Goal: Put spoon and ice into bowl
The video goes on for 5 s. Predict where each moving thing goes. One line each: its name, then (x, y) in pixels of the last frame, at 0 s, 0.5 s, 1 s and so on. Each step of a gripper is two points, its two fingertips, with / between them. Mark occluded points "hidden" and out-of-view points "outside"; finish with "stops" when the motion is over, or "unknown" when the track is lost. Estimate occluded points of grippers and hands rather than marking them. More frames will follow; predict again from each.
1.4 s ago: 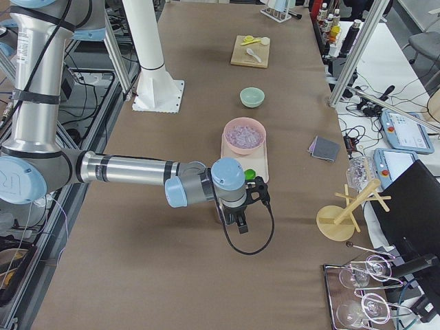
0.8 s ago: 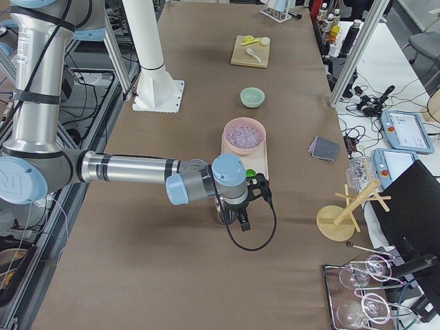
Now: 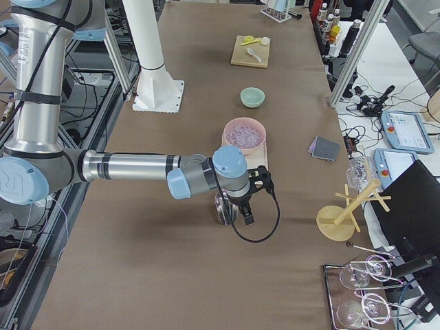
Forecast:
white spoon: (254, 55) (254, 55) (254, 55) (254, 55) (254, 55) (254, 55) (255, 59) (257, 69) (260, 79) (263, 89) (262, 96)
left gripper: (247, 224)/(252, 223) (253, 191)/(259, 189) (259, 158)/(265, 156) (261, 138)/(267, 136) (258, 133)/(264, 131) (256, 129)/(261, 126) (255, 130)/(261, 128) (251, 138)/(257, 135) (248, 141)/(255, 138) (246, 144)/(253, 140) (243, 144)/(250, 140)
right gripper: outside outside outside (255, 45)/(264, 42) (253, 51)/(260, 50) (253, 57)/(258, 56) (257, 61)/(261, 59) (259, 72)/(262, 70) (262, 82)/(264, 81) (264, 92)/(267, 90) (265, 95)/(269, 93)

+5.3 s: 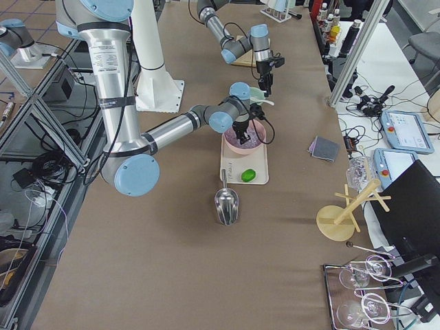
clear ice cube: (244, 141) (247, 138) (249, 128) (250, 114) (252, 99) (252, 94) (251, 96) stops
left gripper: (242, 144)/(249, 140) (244, 139)/(250, 137) (247, 129)/(251, 127) (249, 114)/(253, 113) (251, 100)/(254, 99) (257, 118)/(261, 117) (268, 164)/(273, 163) (273, 202)/(279, 200) (266, 222)/(272, 220) (260, 241)/(266, 239) (254, 252)/(261, 251)
right gripper: (265, 97)/(270, 94) (266, 92)/(272, 88) (266, 79)/(273, 75) (266, 61)/(274, 58) (267, 44)/(274, 41) (264, 29)/(271, 27) (259, 18)/(266, 15) (256, 10)/(263, 7) outside outside outside

